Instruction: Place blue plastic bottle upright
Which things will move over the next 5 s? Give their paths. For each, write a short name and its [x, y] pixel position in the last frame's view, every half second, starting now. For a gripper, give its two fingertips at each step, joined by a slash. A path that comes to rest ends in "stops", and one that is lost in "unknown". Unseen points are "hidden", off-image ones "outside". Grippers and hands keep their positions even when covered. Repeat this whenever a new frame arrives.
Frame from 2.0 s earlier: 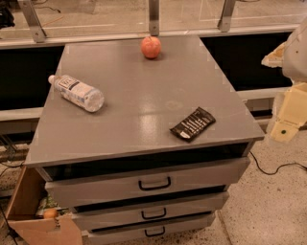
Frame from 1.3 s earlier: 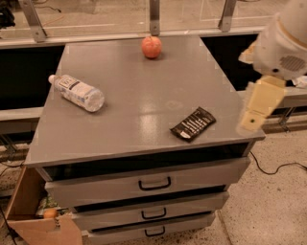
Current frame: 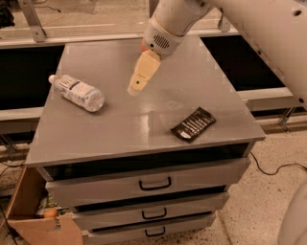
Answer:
clear plastic water bottle: [78, 93] [78, 93] [78, 93] [78, 93] [78, 93] [78, 93] [78, 93] [80, 90] [82, 89] [88, 82] [103, 61]
robot gripper: [132, 93]/[143, 47] [106, 91]/[125, 50] [84, 88]/[107, 52] [65, 88]/[93, 53] [52, 92]/[91, 59] [45, 98]/[92, 66] [47, 105]/[94, 72] [56, 105]/[89, 76] [64, 101]/[86, 78] [73, 90]/[88, 71] [88, 67]/[100, 49]

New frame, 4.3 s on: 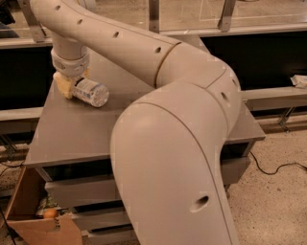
clear plastic water bottle: [83, 89] [98, 68] [112, 47] [128, 33] [147, 34] [167, 35] [183, 41] [194, 47] [201, 52] [203, 58] [205, 64]
robot gripper: [69, 98]/[84, 79] [83, 75]/[96, 57] [97, 52]/[107, 34] [113, 37]/[121, 19] [134, 37]/[140, 20] [154, 38]/[159, 21] [170, 44]/[176, 29] [183, 49]/[189, 34] [191, 53]/[198, 41] [194, 59]/[200, 46] [196, 65]/[202, 51]

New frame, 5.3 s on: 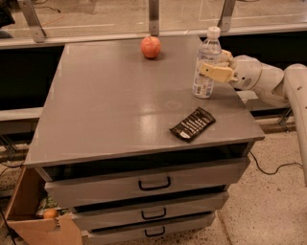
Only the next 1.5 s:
robot gripper: [198, 67]/[205, 53] [197, 72]/[206, 55] [209, 83]/[213, 50] [221, 92]/[220, 44]

